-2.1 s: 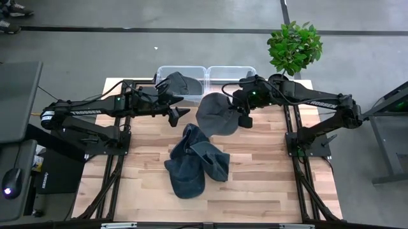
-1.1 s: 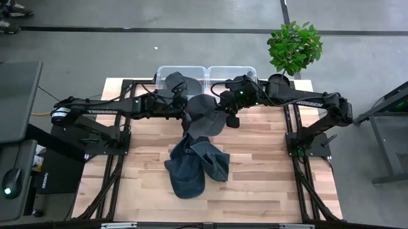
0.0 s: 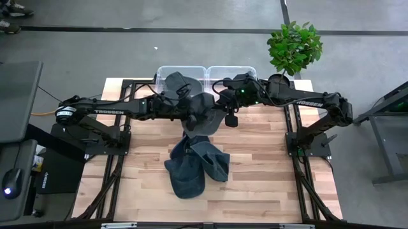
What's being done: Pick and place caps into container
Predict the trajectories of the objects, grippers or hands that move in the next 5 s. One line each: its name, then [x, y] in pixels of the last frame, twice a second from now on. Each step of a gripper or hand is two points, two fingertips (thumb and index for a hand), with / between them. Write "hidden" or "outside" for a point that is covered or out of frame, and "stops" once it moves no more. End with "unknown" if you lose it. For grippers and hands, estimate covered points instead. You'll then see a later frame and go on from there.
grey cap: [203, 115] [203, 115] [203, 113] [198, 109] [194, 95] [189, 82] [185, 68] [187, 72] [183, 74] [186, 73] [184, 76]
robot's left gripper: [203, 109]/[207, 115] [204, 111]/[204, 111] [203, 106]/[203, 106] [200, 100]/[200, 100] [199, 93]/[199, 93] [195, 75]/[195, 75] [185, 59]/[185, 59] [188, 67]/[188, 67] [185, 72]/[185, 72] [188, 69]/[188, 69] [189, 74]/[191, 73]
robot's right gripper: [212, 107]/[212, 106] [212, 108]/[212, 107] [213, 106]/[213, 103] [214, 102]/[214, 98] [219, 96]/[221, 90] [228, 96]/[229, 89] [230, 97]/[232, 90] stops

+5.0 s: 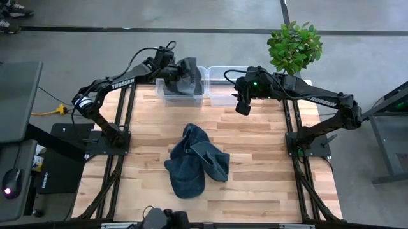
robot's left gripper: [189, 74]/[191, 73] [186, 77]/[192, 74] [184, 78]/[191, 76] [183, 77]/[191, 77] [169, 64]/[178, 68] [161, 69]/[171, 73] [168, 105]/[177, 110] [161, 131]/[171, 136] [156, 144]/[165, 150] [156, 149]/[164, 155] [158, 152]/[166, 155]
robot's right gripper: [232, 95]/[234, 88] [232, 97]/[234, 91] [231, 99]/[233, 92] [231, 98]/[233, 92] [231, 97]/[233, 91] [230, 98]/[232, 92] [229, 105]/[230, 99] [232, 120]/[232, 115] [225, 131]/[225, 125] [200, 137]/[199, 131] [200, 132]/[197, 126]

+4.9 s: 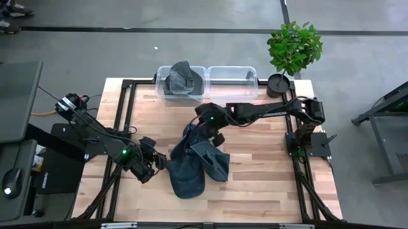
dark blue cap: [191, 143] [191, 143] [191, 143] [191, 143] [191, 143] [190, 140] [189, 133] [193, 123] [205, 108] [225, 86] [228, 76]
robot's right gripper: [198, 133]/[195, 127] [197, 132]/[194, 126] [193, 132]/[188, 124] [188, 136]/[182, 128] [188, 138]/[184, 132] [187, 131]/[187, 131] [190, 121]/[190, 121] [196, 108]/[195, 108] [214, 92]/[214, 92] [232, 73]/[232, 73] [237, 64]/[237, 64]

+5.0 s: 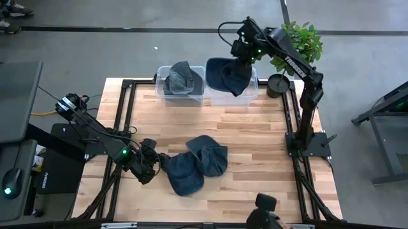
hand on the right: outside [268, 222]/[269, 212] [265, 217]/[268, 205] [262, 216]/[263, 204] [261, 215]/[261, 203] [259, 214]/[259, 201] [258, 214]/[258, 202] [257, 219]/[257, 208] [256, 224]/[256, 214] [259, 227]/[260, 216] [265, 228]/[269, 216]
robot's right gripper: [237, 64]/[237, 64] [236, 72]/[236, 72] [240, 73]/[240, 73] [238, 75]/[238, 75] [239, 71]/[239, 70] [239, 68]/[239, 68] [237, 69]/[237, 69] [238, 69]/[238, 69] [237, 71]/[237, 71] [238, 73]/[237, 71] [240, 73]/[240, 67]

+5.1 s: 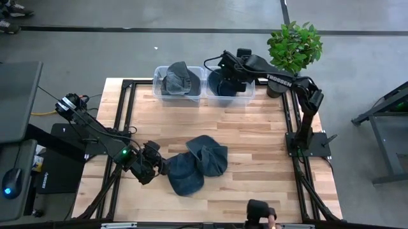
robot's left gripper: [163, 160]/[171, 164] [163, 159]/[171, 163] [163, 159]/[171, 163] [166, 159]/[173, 163] [178, 153]/[185, 156] [184, 152]/[190, 154] stops
robot's right gripper: [240, 73]/[241, 66] [219, 89]/[222, 84] [213, 108]/[215, 102] [213, 132]/[216, 126] [211, 131]/[214, 125] [226, 134]/[229, 131] [229, 145]/[232, 142] [225, 148]/[231, 145] [220, 149]/[226, 147] [212, 151]/[219, 149] [212, 150]/[218, 147]

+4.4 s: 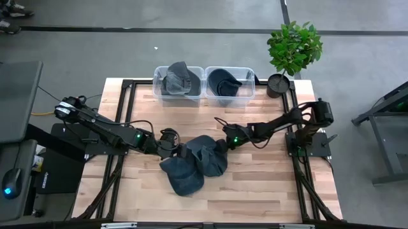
dark blue cap: [208, 156] [208, 156] [208, 156] [208, 156] [208, 155] [209, 153] [212, 145] [218, 126] [224, 94] [228, 76] [227, 77]
robot's right gripper: [213, 150]/[220, 148] [211, 150]/[217, 147] [215, 148]/[218, 146] [215, 148]/[215, 148] [214, 148]/[214, 148] [219, 144]/[219, 144] [223, 137]/[223, 137] [229, 121]/[229, 120] [239, 87]/[239, 87] [241, 66]/[241, 65] [238, 68]/[238, 67]

